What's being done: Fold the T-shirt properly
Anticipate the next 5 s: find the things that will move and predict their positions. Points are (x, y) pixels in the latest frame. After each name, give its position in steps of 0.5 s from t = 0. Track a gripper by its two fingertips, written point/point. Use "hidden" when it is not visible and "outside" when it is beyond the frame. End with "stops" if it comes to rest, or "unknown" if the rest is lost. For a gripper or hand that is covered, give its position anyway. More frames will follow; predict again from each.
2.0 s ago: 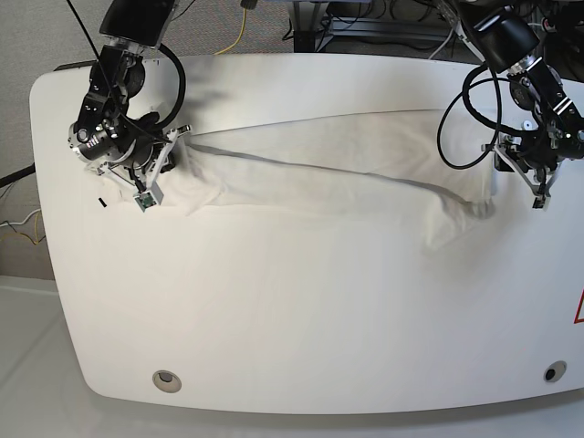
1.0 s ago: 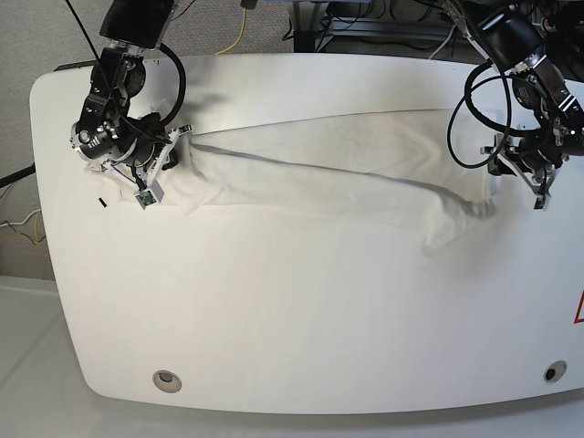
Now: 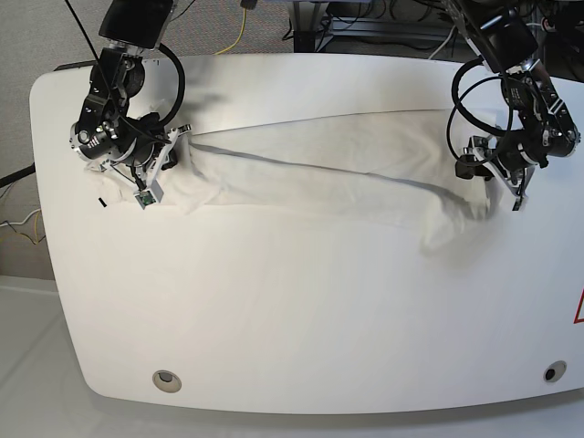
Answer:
white T-shirt: (298, 170) (294, 169) (293, 168) (289, 169) (273, 173) (250, 173) (245, 173) (241, 171) (224, 166) (229, 170) (233, 177)
robot's left gripper: (473, 176)/(458, 174) (438, 182)/(423, 180) (431, 178)/(428, 177) (434, 177)/(431, 176) (396, 206)/(393, 204) (344, 216)/(341, 214) (328, 218)/(325, 216) (299, 187)/(296, 184) (261, 172)/(258, 169) (267, 191)/(264, 188) (281, 223)/(258, 199)

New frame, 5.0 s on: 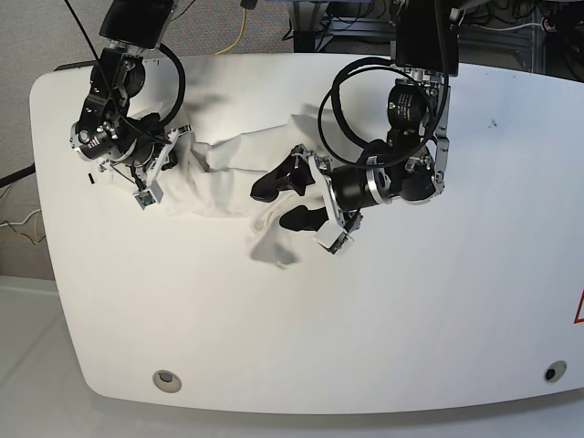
robot's left gripper: (281, 223)/(258, 199) (283, 224)/(256, 197) (294, 220)/(267, 192) (302, 211)/(280, 189) (305, 200)/(301, 197) (308, 196)/(307, 195) (305, 194)/(304, 193) (293, 182)/(292, 181) (298, 175)/(297, 174) (304, 177)/(303, 176) (314, 177)/(313, 176)
robot's right gripper: (171, 160)/(170, 161) (171, 160)/(170, 161) (171, 160)/(170, 161) (171, 161)/(170, 161) (171, 161)/(169, 161) (171, 161)/(169, 161) (171, 161)/(169, 161) (169, 162)/(168, 163) (154, 175)/(153, 175) (140, 183)/(139, 184) (131, 181)/(99, 188)

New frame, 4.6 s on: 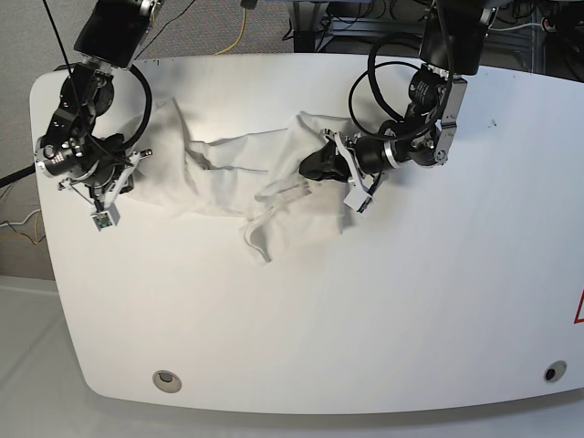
white T-shirt: (237, 177) (240, 177) (243, 176) (244, 176) (244, 176) (245, 176) (248, 178) (255, 183) (263, 188) (282, 193) (300, 195)
robot's left gripper: (305, 177)/(305, 176) (317, 177)/(316, 177) (327, 178)/(326, 178) (328, 178)/(327, 178) (328, 178)/(327, 178) (328, 179)/(327, 178) (329, 184)/(328, 184) stops
robot's right gripper: (129, 185)/(128, 185) (136, 179)/(94, 188) (121, 175)/(75, 181) (130, 170)/(86, 173) (136, 172)/(94, 172) (124, 172)/(119, 172) (125, 172)/(120, 172) (127, 185)/(122, 186) (161, 196)/(156, 197) (200, 210)/(194, 212) (235, 219)/(229, 222)

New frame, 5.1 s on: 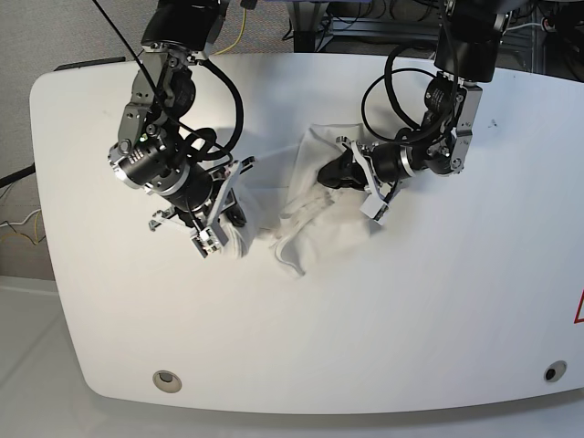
robot's left gripper: (324, 184)/(323, 184) (324, 184)/(323, 184) (324, 184)/(323, 184) (324, 184)/(323, 184) (324, 184)/(323, 184) (324, 185)/(323, 184) (335, 200)/(334, 200) (370, 231)/(369, 230) (367, 237)/(366, 236) (326, 246)/(325, 245) (308, 255)/(307, 253)
robot's right gripper: (242, 220)/(236, 223) (271, 221)/(265, 224) (304, 221)/(298, 226) (307, 217)/(302, 221) (330, 201)/(283, 239) (326, 208)/(278, 246) (302, 221)/(252, 256) (299, 221)/(250, 256) (301, 213)/(253, 247) (299, 223)/(256, 253) (269, 250)/(265, 253)

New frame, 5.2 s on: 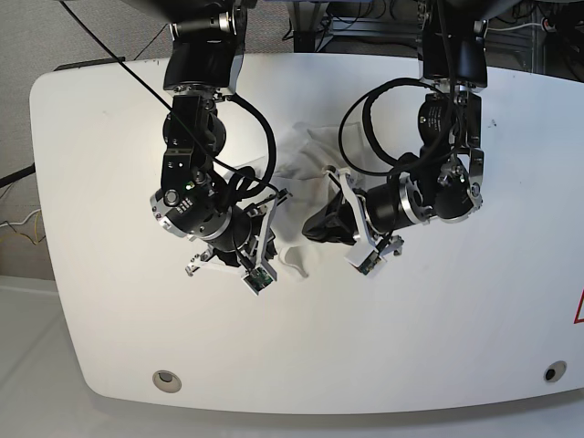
white T-shirt: (301, 193) (301, 193) (301, 193) (291, 194) (278, 186) (265, 174) (266, 174) (271, 177) stops
robot's left gripper: (308, 237)/(307, 235) (304, 215)/(302, 214) (303, 195)/(301, 194) (325, 182)/(324, 181) (346, 189)/(345, 188) (353, 206)/(352, 206) (351, 205)/(350, 205) (351, 207)/(350, 206) (354, 201)/(353, 201) (321, 191)/(320, 190) (294, 212)/(293, 211)
robot's right gripper: (269, 253)/(264, 256) (279, 249)/(275, 252) (288, 242)/(284, 245) (267, 231)/(263, 234) (251, 207)/(247, 210) (221, 184)/(217, 186) (231, 191)/(227, 192) (232, 213)/(231, 213) (216, 236)/(215, 236) (225, 244)/(224, 244) (244, 251)/(243, 252)

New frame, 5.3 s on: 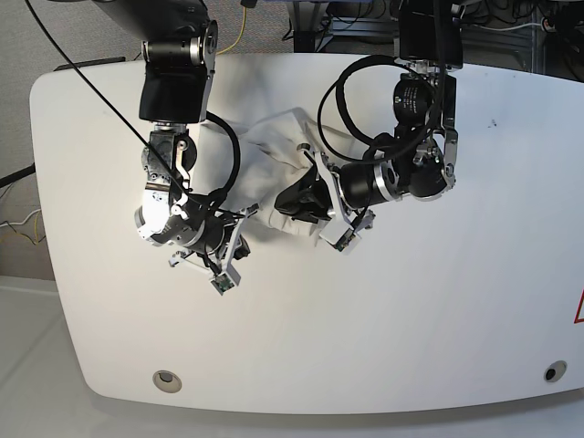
white T-shirt: (271, 177) (271, 177) (271, 177) (270, 179) (265, 186) (265, 186) (263, 190) (262, 194) (266, 195) (283, 191) (293, 188)
robot's left gripper: (283, 213)/(281, 212) (277, 192)/(276, 191) (279, 172)/(278, 172) (287, 161)/(286, 160) (283, 169)/(282, 169) (284, 170)/(283, 169) (284, 170)/(283, 169) (301, 185)/(300, 185) (315, 199)/(314, 199) (327, 209)/(326, 209) (336, 217)/(335, 216)
robot's right gripper: (243, 251)/(242, 252) (225, 262)/(224, 262) (217, 270)/(216, 270) (209, 279)/(208, 279) (204, 283)/(203, 284) (216, 254)/(216, 255) (230, 243)/(229, 243) (205, 236)/(204, 236) (200, 214)/(199, 215) (221, 179)/(220, 179) (218, 162)/(217, 163)

